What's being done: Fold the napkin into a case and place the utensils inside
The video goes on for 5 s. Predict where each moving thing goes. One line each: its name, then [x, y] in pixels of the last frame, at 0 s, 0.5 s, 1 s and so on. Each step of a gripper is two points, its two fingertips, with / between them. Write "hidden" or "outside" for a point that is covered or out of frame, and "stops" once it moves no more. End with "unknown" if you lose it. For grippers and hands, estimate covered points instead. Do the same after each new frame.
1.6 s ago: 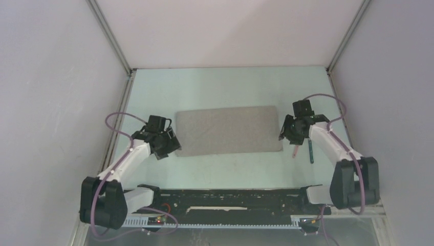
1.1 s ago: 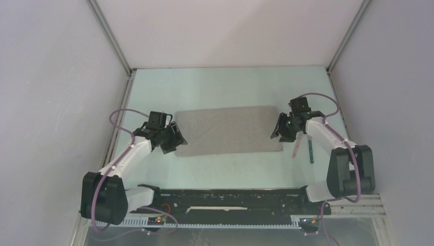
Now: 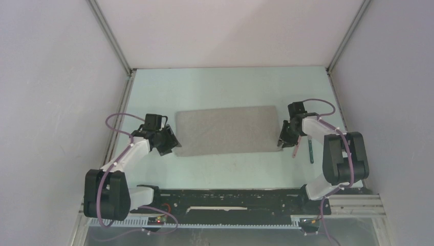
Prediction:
robot's left gripper: [172, 151]/[180, 146] [172, 151]/[180, 146] [172, 151]/[181, 145] [183, 151]/[183, 151] [182, 122]/[184, 120] [199, 101]/[199, 101] [192, 107]/[192, 106] [193, 112]/[197, 107] [185, 111]/[188, 105] [182, 112]/[185, 105] [205, 96]/[210, 88]
robot's right gripper: [279, 145]/[283, 146] [282, 146]/[283, 147] [280, 145]/[287, 147] [276, 142]/[276, 142] [266, 122]/[272, 125] [253, 108]/[253, 108] [255, 108]/[256, 109] [253, 105]/[256, 109] [253, 102]/[258, 109] [265, 97]/[272, 108] [244, 94]/[253, 102]

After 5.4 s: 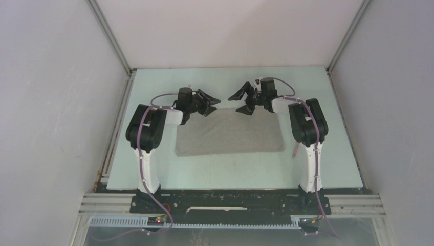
grey cloth napkin: [229, 130] [229, 130] [229, 130] [229, 130] [229, 130] [229, 130] [229, 130] [229, 130] [237, 129] [235, 129] [217, 131]
robot's left gripper: [217, 107]/[220, 101] [205, 108]/[207, 101] [193, 87]/[199, 80] [185, 115]/[193, 110] [183, 126]/[192, 122] [183, 127]/[192, 123] [179, 124]/[189, 120] [175, 135]/[184, 129] [182, 137]/[191, 130] [182, 133]/[191, 126] [168, 126]/[179, 121]
robot's right gripper: [230, 99]/[237, 109] [247, 95]/[253, 106] [273, 102]/[284, 107] [272, 122]/[284, 125] [270, 127]/[283, 130] [272, 130]/[280, 131] [274, 130]/[274, 130] [274, 127]/[274, 127] [284, 120]/[284, 120] [269, 119]/[269, 119] [207, 125]/[207, 125]

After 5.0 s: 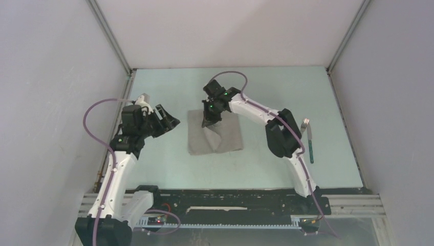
robot's left gripper: [168, 127]/[178, 121] [166, 129]/[177, 123] [166, 129]/[177, 123] [167, 129]/[177, 123] [172, 135]/[182, 129] [171, 136]/[180, 129] [174, 120]/[182, 112] [182, 120]/[189, 114] [210, 121]/[219, 119] [205, 121]/[214, 119] [178, 99]/[189, 94]
robot's right gripper: [205, 125]/[205, 125] [196, 124]/[196, 124] [194, 126]/[194, 126] [188, 127]/[196, 129] [202, 128]/[214, 130] [187, 141]/[197, 143] [217, 134]/[228, 137] [233, 141]/[240, 143] [231, 144]/[237, 145] [233, 145]/[236, 145] [252, 131]/[252, 131]

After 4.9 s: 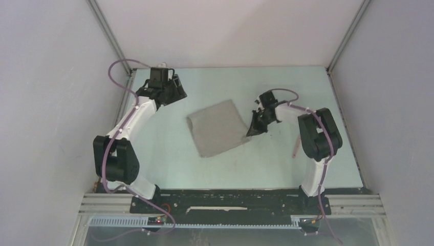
grey cloth napkin: [218, 128] [232, 123] [232, 126] [232, 131] stops
robot's left gripper: [175, 100]/[186, 95] [204, 108]/[214, 105] [208, 126]/[211, 125] [209, 146]/[212, 143] [196, 143]/[205, 139] [202, 151]/[209, 148] [202, 151]/[211, 147] [205, 153]/[210, 151] [205, 151]/[208, 149] stops
robot's right gripper: [249, 135]/[249, 135] [263, 97]/[273, 100] [251, 134]/[256, 136] [246, 121]/[252, 123] [256, 137]/[262, 140] [255, 147]/[260, 151] [254, 148]/[259, 152] [253, 148]/[258, 152] [251, 149]/[256, 153] stops

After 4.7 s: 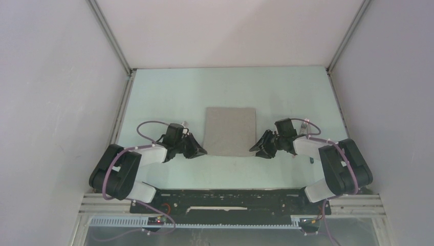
grey cloth napkin: [231, 132] [231, 132] [231, 131] [230, 125] [230, 116] [231, 110] [230, 115] [230, 121] [230, 127] stops
robot's left gripper: [206, 153]/[206, 152] [206, 153]/[207, 152] [206, 153]/[206, 153] [208, 131]/[208, 131] [209, 81]/[209, 81] [214, 63]/[214, 63] [209, 86]/[209, 86] [209, 116]/[209, 116] [207, 138]/[207, 138] [205, 144]/[205, 144] [205, 145]/[205, 145]
robot's right gripper: [250, 150]/[254, 155] [253, 152]/[254, 154] [253, 154]/[253, 154] [253, 138]/[253, 138] [252, 84]/[252, 84] [250, 65]/[250, 65] [250, 94]/[250, 94] [252, 119]/[252, 119] [251, 136]/[251, 136] [251, 146]/[251, 146] [252, 146]/[252, 146]

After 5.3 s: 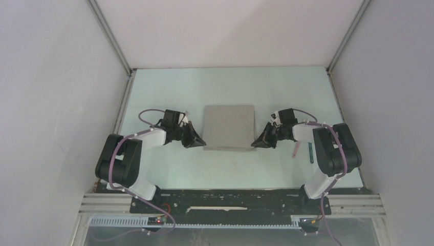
robot's left gripper: [205, 144]/[205, 144] [206, 146]/[206, 146] [206, 147]/[206, 147] [198, 150]/[202, 148] [208, 145]/[209, 144] [206, 147]/[208, 146] [203, 142]/[209, 138] [205, 141]/[213, 136] [207, 134]/[210, 132] [208, 145]/[210, 143] [209, 145]/[211, 143]
robot's right gripper: [253, 145]/[253, 145] [254, 146]/[254, 146] [254, 146]/[254, 146] [258, 144]/[264, 147] [248, 140]/[251, 142] [249, 142]/[253, 145] [243, 139]/[251, 144] [245, 138]/[252, 145] [217, 113]/[223, 119] [196, 120]/[203, 126] [199, 110]/[204, 116]

